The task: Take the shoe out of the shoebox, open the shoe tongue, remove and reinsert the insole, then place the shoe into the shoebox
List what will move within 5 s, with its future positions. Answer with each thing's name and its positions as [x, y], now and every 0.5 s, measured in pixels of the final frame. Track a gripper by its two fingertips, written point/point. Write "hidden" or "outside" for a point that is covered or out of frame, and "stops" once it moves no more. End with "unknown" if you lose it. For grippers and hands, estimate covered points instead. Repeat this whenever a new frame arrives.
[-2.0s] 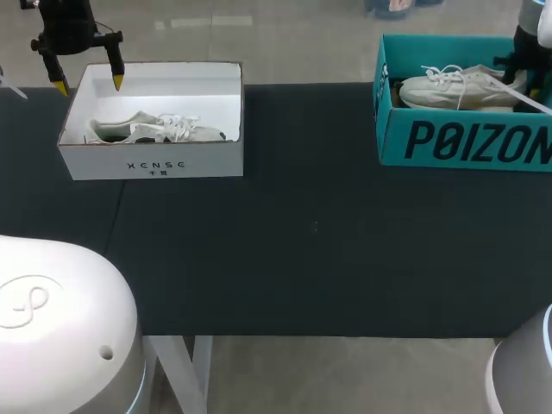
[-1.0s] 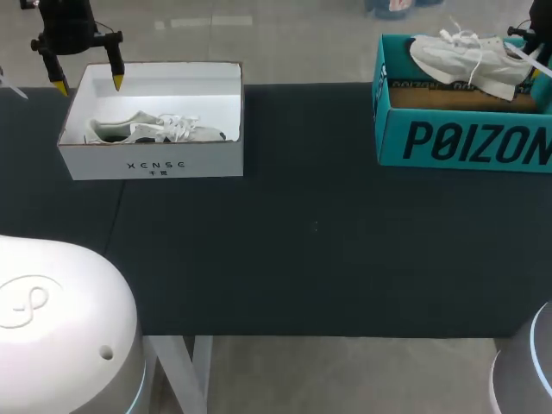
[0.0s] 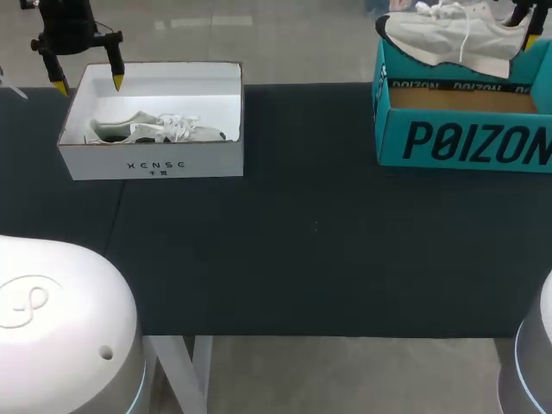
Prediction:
white sneaker: [455, 40] [438, 66] [442, 73] [435, 90] [385, 98] [358, 146] [334, 186] [315, 211] [301, 228] [298, 232] [299, 233]
blue and black insole: hidden hidden hidden hidden [383, 103] [357, 151] [334, 190] [315, 215] [301, 232] [298, 236] [299, 236]
right gripper: [516, 47]/[526, 51] [506, 61]/[516, 66] [510, 66]/[519, 67] [505, 75]/[514, 77] [461, 97]/[473, 100] [436, 143]/[447, 146] [412, 179]/[423, 181] [389, 202]/[400, 204] [371, 222]/[383, 224] [354, 216]/[382, 215] [343, 197]/[390, 185]

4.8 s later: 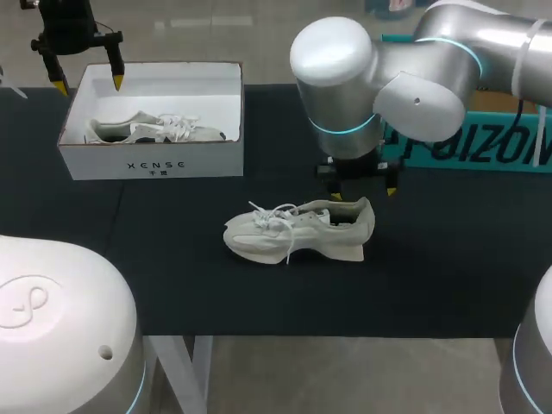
right gripper: [342, 201]/[389, 196] [344, 191]/[392, 169] [351, 191]/[387, 153] [357, 190]/[384, 148] [363, 196]/[382, 154] [376, 210]/[389, 171] [386, 225]/[391, 184] [374, 240]/[374, 199] [358, 243]/[360, 199] [348, 248]/[351, 204] [344, 249]/[347, 212]

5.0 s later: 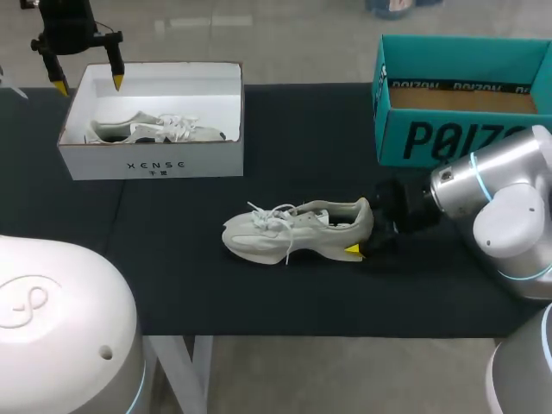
left gripper: [66, 96]/[118, 91] [79, 98]/[128, 89] [100, 98]/[142, 80] [109, 92]/[137, 65] [119, 87]/[126, 55] [134, 86]/[115, 58] [170, 100]/[130, 81] [222, 143]/[174, 129] [254, 172]/[207, 153] [267, 171]/[219, 154] [305, 180]/[255, 165]

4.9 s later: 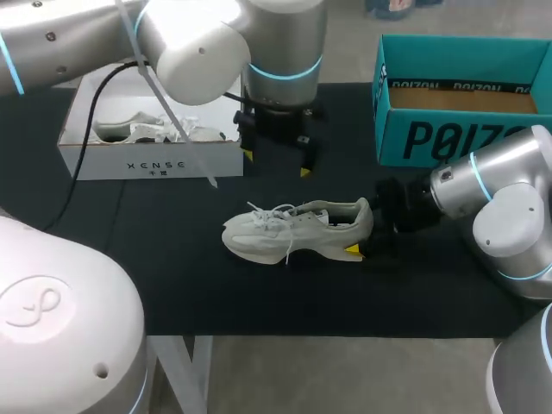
left gripper: [302, 177]/[252, 161] [315, 195]/[266, 180] [328, 213]/[280, 198] [329, 220]/[287, 208] [311, 214]/[280, 207] [289, 212]/[268, 209] [266, 211]/[257, 210] [243, 226]/[235, 225] [254, 230]/[226, 228] [287, 196]/[238, 189] [298, 195]/[259, 173]

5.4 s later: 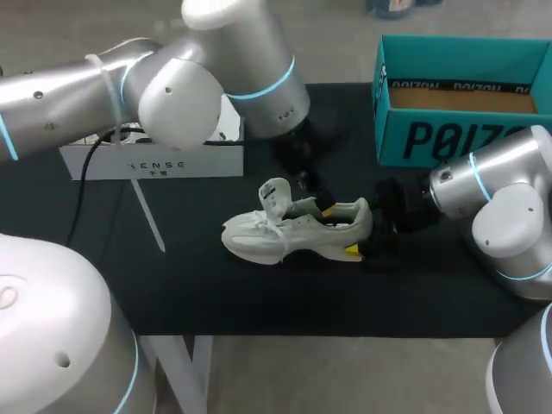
left gripper: [328, 216]/[306, 186] [319, 204]/[318, 193] [317, 203]/[322, 196] [321, 208]/[324, 202] [325, 226]/[327, 221] [321, 240]/[323, 233] [313, 245]/[315, 236] [310, 247]/[313, 237] [309, 246]/[312, 237] [308, 244]/[309, 236] [307, 239]/[308, 232]

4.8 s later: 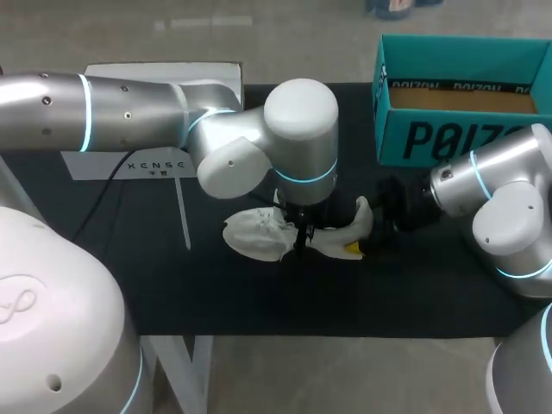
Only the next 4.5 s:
blue and black insole: [298, 234] [299, 230] [299, 227] [299, 223] [304, 209] [318, 190] [323, 176] [338, 179] [365, 195] [371, 204]
left gripper: [306, 242]/[308, 235] [308, 234]/[309, 227] [309, 225]/[310, 219] [310, 216]/[310, 211] [312, 200]/[312, 195] [322, 175]/[323, 171] [323, 161]/[325, 157] [332, 166]/[334, 162] [355, 181]/[357, 177] [359, 190]/[361, 185]

